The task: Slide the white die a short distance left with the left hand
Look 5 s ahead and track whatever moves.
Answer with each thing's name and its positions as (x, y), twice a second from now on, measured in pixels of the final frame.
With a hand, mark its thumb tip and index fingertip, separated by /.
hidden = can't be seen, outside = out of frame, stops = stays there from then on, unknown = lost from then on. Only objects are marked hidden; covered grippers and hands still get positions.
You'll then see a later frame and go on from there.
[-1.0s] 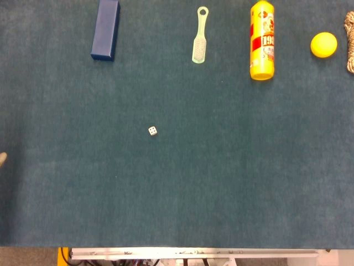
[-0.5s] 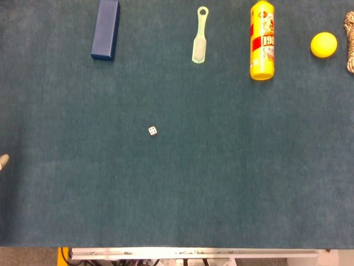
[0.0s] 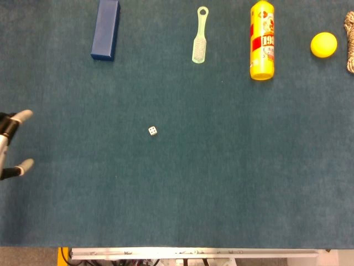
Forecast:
small white die: (153, 131) (153, 131) (153, 131) (153, 131) (153, 131) (153, 131) (153, 130) (152, 130) (149, 130) (145, 131) (140, 134)
left five-fingered robot hand: (30, 162)/(30, 113) (67, 148)/(90, 128) (99, 148)/(125, 129) (121, 146)/(148, 129) (134, 148)/(161, 134) (139, 145)/(163, 132) (138, 142)/(161, 130) (137, 140)/(158, 128) (132, 141)/(154, 128) (126, 143)/(148, 130) (120, 146)/(143, 132)

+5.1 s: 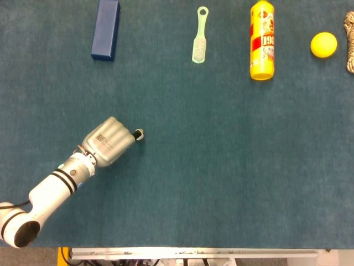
small white die: (139, 134) (138, 136) (137, 138) (136, 139) (136, 139) (136, 139) (136, 139) (133, 135) (130, 130) (130, 127) (131, 126)
left five-fingered robot hand: (119, 146)/(142, 132) (118, 149)/(141, 134) (121, 151)/(142, 136) (119, 151)/(139, 136) (121, 156)/(141, 142) (122, 156)/(141, 143) (121, 155)/(140, 142) (117, 151)/(136, 136) (112, 146)/(132, 130) (110, 144)/(129, 126) (91, 139)/(109, 118)

